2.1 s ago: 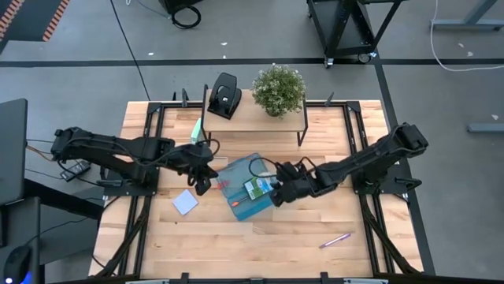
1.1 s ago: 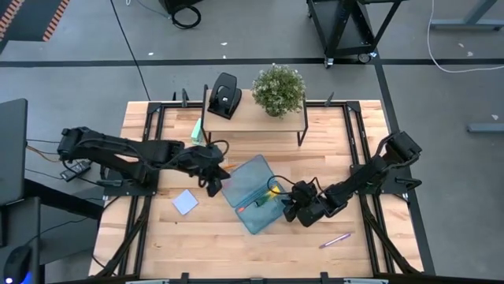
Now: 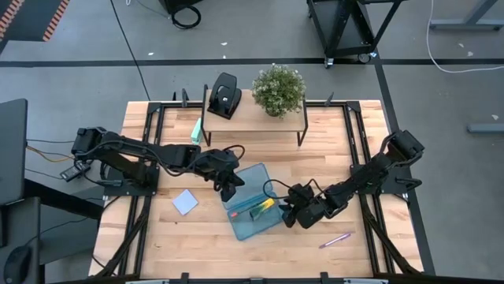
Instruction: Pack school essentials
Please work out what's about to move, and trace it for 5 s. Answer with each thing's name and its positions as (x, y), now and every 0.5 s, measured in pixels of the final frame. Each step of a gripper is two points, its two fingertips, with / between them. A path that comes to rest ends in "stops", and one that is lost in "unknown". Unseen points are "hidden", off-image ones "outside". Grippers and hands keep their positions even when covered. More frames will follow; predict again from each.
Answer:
robot's left gripper: (244, 184)/(244, 184) (206, 185)/(206, 186) (201, 196)/(201, 197) (203, 200)/(203, 201) (206, 201)/(206, 202) (186, 192)/(187, 199) (182, 186)/(184, 199) (172, 198)/(172, 212) (177, 207)/(184, 219) (187, 219)/(192, 221) (195, 208)/(196, 208)
robot's right gripper: (279, 206)/(284, 201) (281, 207)/(286, 202) (283, 211)/(288, 207) (282, 219)/(287, 214) (287, 220)/(292, 212) (296, 206)/(302, 198) (296, 206)/(302, 198) (298, 208)/(304, 200) stops

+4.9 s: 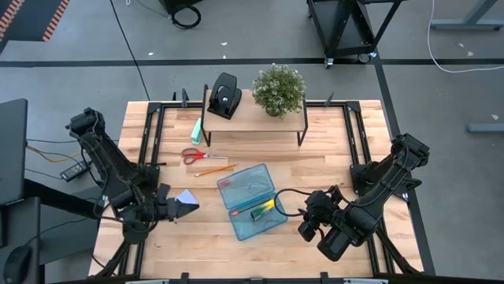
lavender sticky note pad: (185, 202) (185, 202) (185, 202) (185, 202) (185, 202) (185, 202) (185, 202) (197, 206) (216, 212) (235, 219) hidden
robot's left gripper: (198, 208)/(199, 207) (193, 209)/(194, 209) (192, 214)/(193, 217) (176, 198)/(172, 203) (176, 197)/(168, 209) (180, 199)/(174, 211) (184, 201)/(178, 212) (186, 203)/(184, 207) (188, 206)/(188, 206) (221, 217)/(221, 217) (254, 208)/(254, 209)
robot's right gripper: (299, 210)/(306, 203) (302, 214)/(308, 206) (288, 191)/(293, 183) (288, 195)/(294, 190) (283, 203)/(290, 198) (280, 198)/(287, 195) (280, 199)/(287, 197) (282, 203)/(289, 199) (283, 205)/(290, 199) (299, 181)/(306, 175) (317, 159)/(322, 154)

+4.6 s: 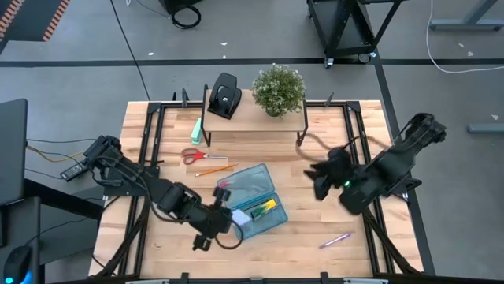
robot's left gripper: (230, 221)/(230, 221) (258, 204)/(258, 205) (269, 217)/(269, 218) (238, 204)/(238, 204) (234, 224)/(233, 224) (243, 220)/(241, 221) (238, 213)/(232, 221) (232, 209)/(226, 218) (227, 200)/(226, 205) (220, 209)/(220, 211) (220, 219)/(220, 220)
robot's right gripper: (304, 172)/(310, 167) (316, 159)/(322, 154) (314, 165)/(320, 159) (314, 166)/(320, 161) (314, 166)/(320, 160) (314, 166)/(320, 161) (314, 166)/(320, 160) (316, 174)/(321, 168) (326, 230)/(328, 216) (340, 248)/(339, 234) (341, 246)/(338, 233)

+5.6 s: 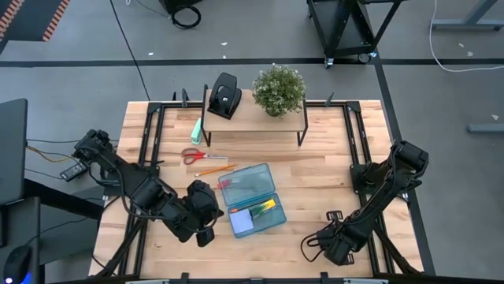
purple pen: hidden hidden hidden (259, 213) (261, 222) stops
robot's left gripper: (223, 213)/(223, 214) (223, 212)/(224, 213) (228, 210)/(228, 212) (224, 192)/(224, 193) (219, 181)/(219, 181) (217, 176)/(217, 177) (205, 162)/(209, 169) (199, 169)/(202, 176) (197, 173)/(201, 180) (201, 171)/(206, 178) (199, 174)/(204, 181)
robot's right gripper: (335, 244)/(334, 239) (335, 242)/(334, 240) (293, 221)/(292, 218) (260, 217)/(259, 214) (261, 222)/(260, 219) (261, 220)/(259, 212) (259, 209)/(259, 202) (266, 198)/(267, 191) (288, 166)/(289, 159) (298, 144)/(299, 138) (296, 139)/(298, 133)

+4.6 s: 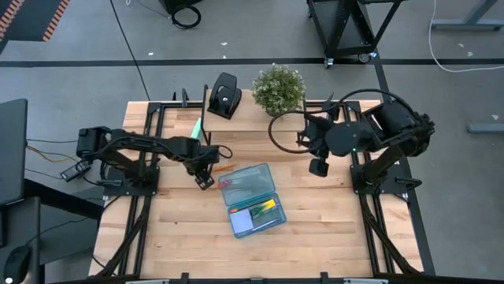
orange pencil: (216, 170) (216, 170) (216, 170) (216, 170) hidden hidden hidden hidden (251, 207) stops
robot's left gripper: (200, 173)/(205, 180) (200, 173)/(204, 181) (200, 170)/(204, 177) (201, 175)/(203, 177) (205, 176)/(205, 177) (220, 174)/(220, 175) (233, 184)/(233, 184) (235, 203)/(236, 204) (237, 213)/(238, 215) (238, 216)/(240, 219) (238, 211)/(241, 218)
robot's right gripper: (297, 143)/(298, 136) (296, 137)/(298, 131) (296, 128)/(298, 121) (295, 129)/(297, 122) (295, 128)/(297, 122) (295, 128)/(297, 122) (295, 128)/(297, 122) (295, 130)/(297, 124) (295, 131)/(297, 125) stops

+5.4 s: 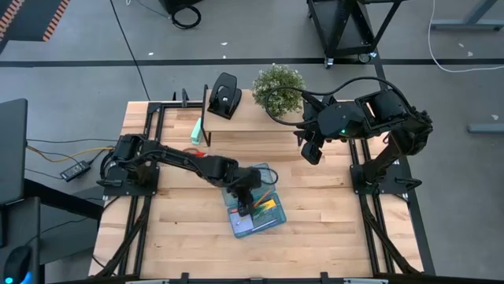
robot's left gripper: (251, 198)/(252, 204) (242, 179)/(243, 183) (215, 186)/(216, 194) (212, 186)/(213, 195) (214, 178)/(217, 189) (218, 181)/(220, 193) (221, 182)/(223, 192) (222, 180)/(224, 186) (222, 182)/(223, 186) (221, 184)/(222, 187) (211, 185)/(213, 188)
robot's right gripper: (295, 134)/(297, 128) (292, 161)/(293, 157) (287, 187)/(287, 185) stops

